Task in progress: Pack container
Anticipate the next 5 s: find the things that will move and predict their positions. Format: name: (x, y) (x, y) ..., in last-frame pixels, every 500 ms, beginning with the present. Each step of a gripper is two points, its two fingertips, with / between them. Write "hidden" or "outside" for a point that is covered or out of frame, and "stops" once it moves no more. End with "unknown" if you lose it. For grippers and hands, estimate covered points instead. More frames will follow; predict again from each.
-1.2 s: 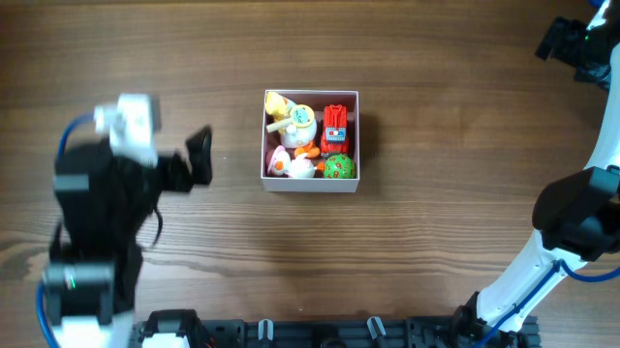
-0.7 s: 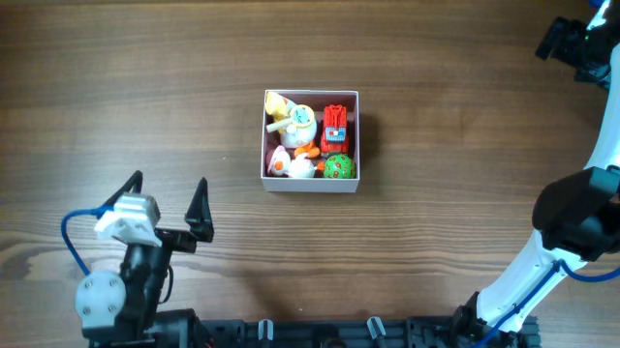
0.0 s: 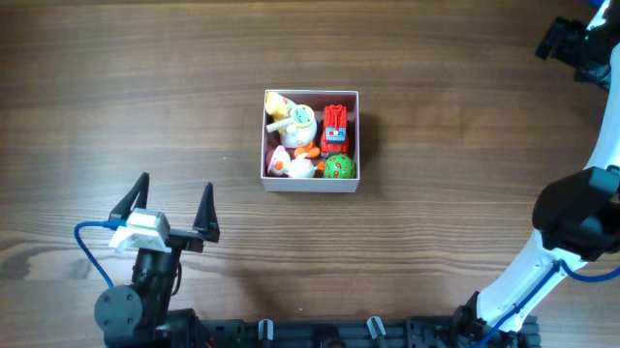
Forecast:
robot's left gripper: (148, 175)/(207, 185) (167, 176)/(219, 186) (171, 179)/(221, 189) stops
robot's right gripper: (544, 49)/(593, 71) (544, 49)/(593, 71) (544, 49)/(593, 71) (544, 49)/(593, 71) (544, 49)/(593, 71) (544, 49)/(593, 71) (556, 25)/(610, 47) (567, 41)/outside (507, 130)/(570, 142) (491, 166)/(553, 173) (467, 173)/(526, 172)

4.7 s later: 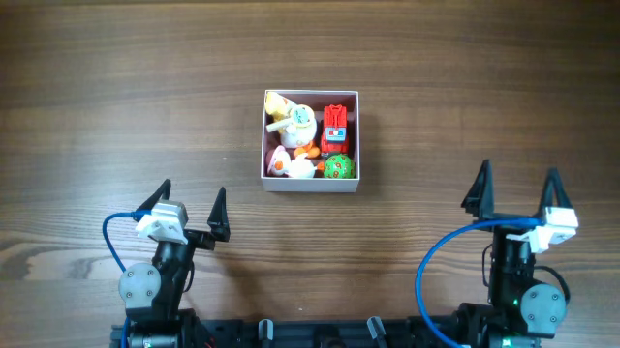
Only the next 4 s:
robot's right gripper: (482, 170)/(543, 173) (462, 173)/(519, 173) (450, 179)/(503, 179) stops

